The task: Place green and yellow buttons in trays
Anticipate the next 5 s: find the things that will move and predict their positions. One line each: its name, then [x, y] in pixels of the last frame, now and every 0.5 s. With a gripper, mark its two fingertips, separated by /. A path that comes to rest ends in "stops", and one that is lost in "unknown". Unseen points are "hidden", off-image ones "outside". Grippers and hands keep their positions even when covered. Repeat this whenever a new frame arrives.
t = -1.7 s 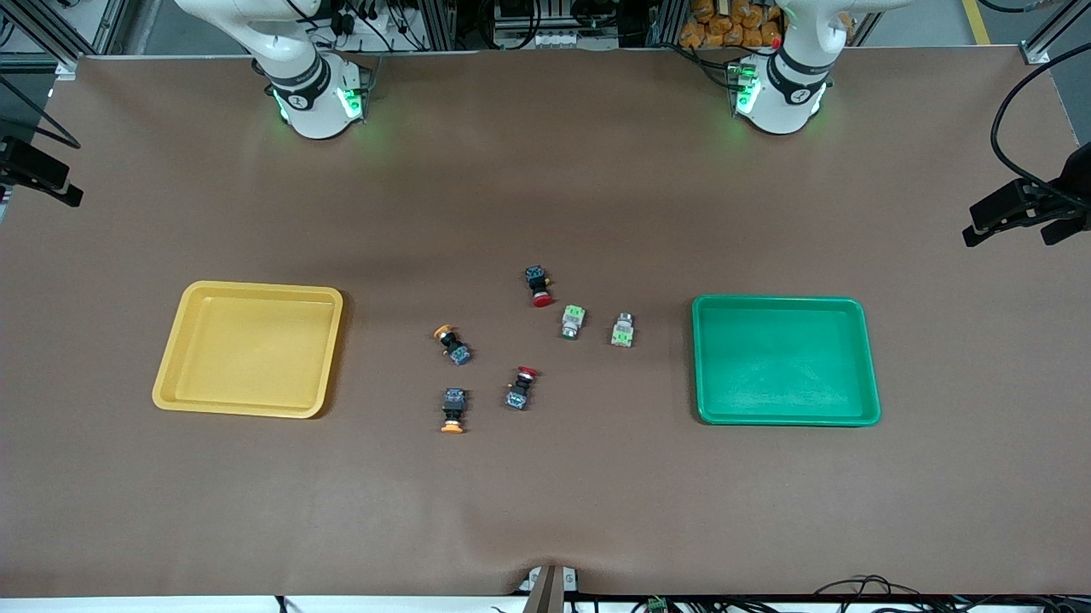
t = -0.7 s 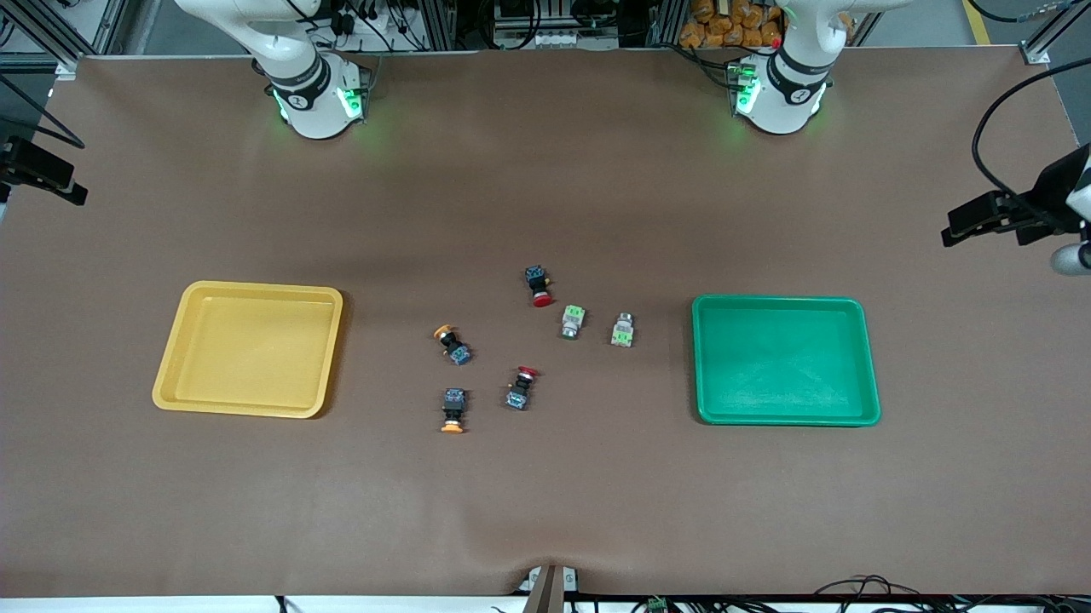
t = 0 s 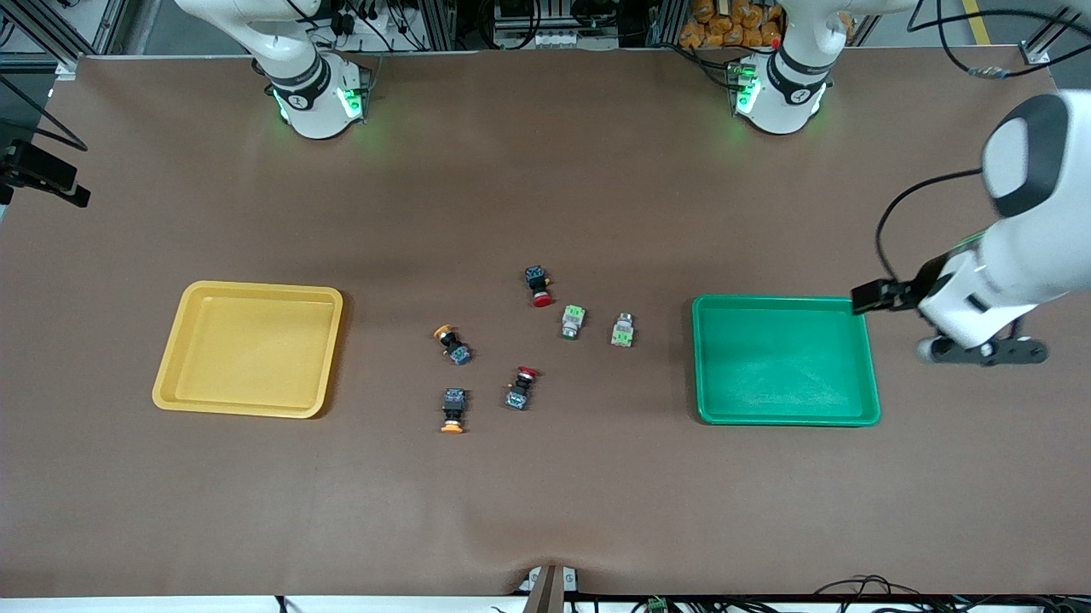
yellow button with black body: [453, 410] [453, 410] [453, 410] [453, 410] [453, 410] [453, 410] [453, 410] [453, 410] [453, 410] [453, 410] [416, 415]
robot's left gripper: [855, 312]/[917, 312] [772, 357]/[827, 350] [681, 388]/[731, 379] [627, 389]/[675, 381] [616, 357]/[663, 358] [605, 348]/[650, 353] [601, 338]/[640, 343] [612, 342]/[632, 344] [658, 356]/[679, 356] [745, 382]/[766, 380] [746, 378]/[766, 376]
robot's right gripper: [14, 198]/[85, 200] [22, 204]/[93, 205] [43, 219]/[111, 219] [79, 243]/[146, 240] [119, 282]/[184, 277] [141, 315]/[203, 311] [263, 341]/[316, 329] [341, 389]/[389, 373] [401, 395]/[446, 394] [433, 397]/[477, 400] [446, 403]/[471, 404]

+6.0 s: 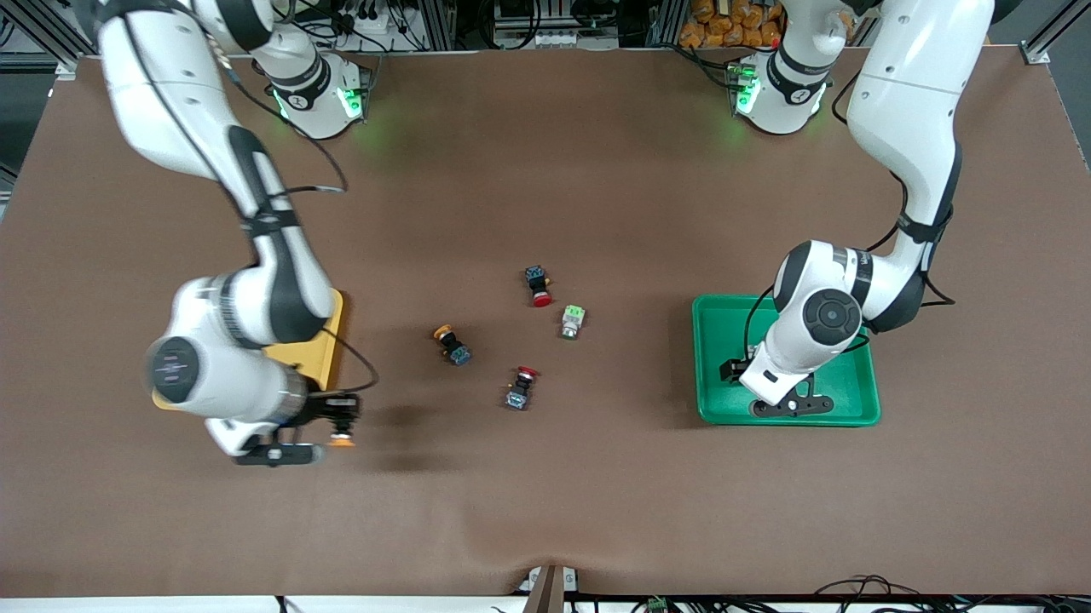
green button with grey body: [573, 322] [573, 322] [573, 322] [573, 322] hidden hidden hidden hidden hidden [810, 387] [810, 387]
yellow button with black body: [341, 424] [259, 395] [216, 371] [216, 359] [216, 356] [216, 356] [216, 356] [216, 356] hidden hidden hidden
yellow button with black body: [453, 344] [453, 344] [453, 344] [453, 344] [453, 344] [453, 344] [453, 344] [453, 344] [400, 354] [335, 366] [283, 366]
robot's left gripper: [734, 381]/[777, 377] [676, 365]/[724, 369] [613, 331]/[659, 340] [568, 319]/[612, 330] [556, 313]/[596, 324] [567, 324]/[586, 329] [635, 358]/[656, 360] [732, 388]/[753, 387] [802, 392]/[823, 390] [803, 388]/[823, 386] [797, 392]/[843, 388]
robot's right gripper: [336, 413]/[357, 413] [250, 388]/[270, 387] [196, 357]/[213, 357] [196, 352]/[230, 349] [320, 376]/[359, 359] [383, 383]/[421, 361] [421, 372]/[460, 352] [432, 357]/[471, 340] [440, 358]/[459, 350] [347, 375]/[366, 371] [266, 372]/[291, 366]

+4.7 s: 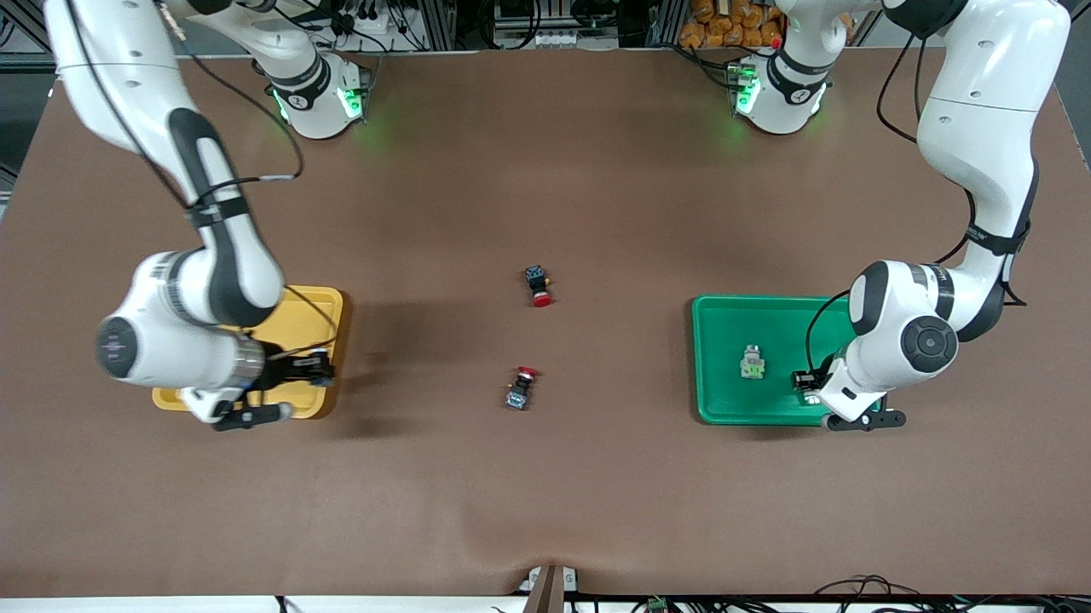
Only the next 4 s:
yellow button with black body: [314, 370] [279, 367] stops
robot's left gripper: [800, 388]/[825, 386] [803, 397]/[850, 393] [826, 416]/[876, 411] [860, 383]/[919, 377] [907, 308]/[981, 301] [942, 238]/[1019, 234] [970, 218]/[1049, 218] stops
robot's right gripper: [310, 375]/[329, 371] [250, 374]/[284, 366] [191, 368]/[239, 356] [144, 322]/[198, 312] [91, 245]/[151, 240] [69, 221]/[133, 219] [41, 209]/[111, 208] stops

